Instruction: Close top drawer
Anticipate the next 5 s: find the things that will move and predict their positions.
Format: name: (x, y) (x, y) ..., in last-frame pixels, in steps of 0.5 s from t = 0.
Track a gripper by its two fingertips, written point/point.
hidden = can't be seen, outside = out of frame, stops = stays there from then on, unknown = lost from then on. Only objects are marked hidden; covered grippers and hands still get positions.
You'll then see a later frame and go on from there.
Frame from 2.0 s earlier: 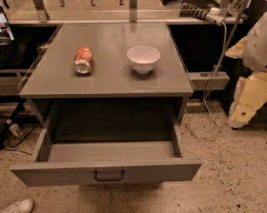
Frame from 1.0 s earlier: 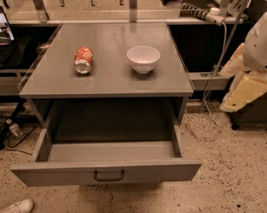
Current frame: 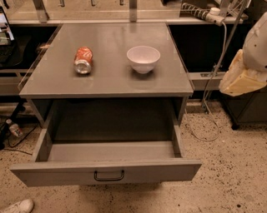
gray drawer with black handle: (108, 141) (108, 141) (108, 141) (108, 141) (108, 141) (108, 141) (108, 141) (108, 141) (108, 141) (109, 138) (109, 134)
robot gripper with yellow fingers: (220, 86)/(222, 90) (221, 93)/(223, 97) (220, 118)/(222, 123) (212, 149)/(214, 154) (208, 156)/(210, 161) (197, 169)/(199, 174) (186, 182)/(188, 186) (180, 184)/(182, 188) (174, 179)/(176, 183) (169, 171)/(170, 175) (163, 164)/(165, 168)

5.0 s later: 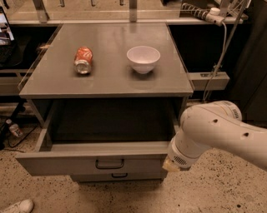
gray drawer with black handle: (109, 134) (109, 133) (109, 133) (110, 129) (110, 125) stops
robot gripper with yellow fingers: (163, 164)/(165, 168) (164, 164)/(166, 168) (164, 164)/(166, 168) (169, 154)/(163, 179) (174, 144)/(160, 191) (171, 150)/(161, 181) (165, 164)/(164, 171) (161, 154)/(161, 159) (157, 144)/(158, 148) (159, 142)/(157, 151) (161, 139)/(156, 155)

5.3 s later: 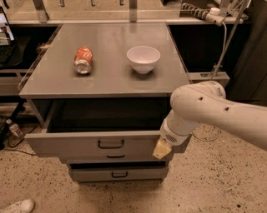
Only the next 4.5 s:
gray drawer with black handle: (110, 125) (111, 121) (111, 119) (111, 119) (111, 119) (111, 119) (111, 118) (111, 116) stops
robot gripper with yellow fingers: (162, 138)/(156, 157) (165, 132)/(153, 165) (164, 133)/(154, 163) (162, 136)/(156, 154) (159, 135)/(158, 145) (157, 133)/(159, 136) (156, 127)/(158, 131) (156, 124)/(157, 128) (156, 121)/(156, 129) (158, 119)/(154, 134)

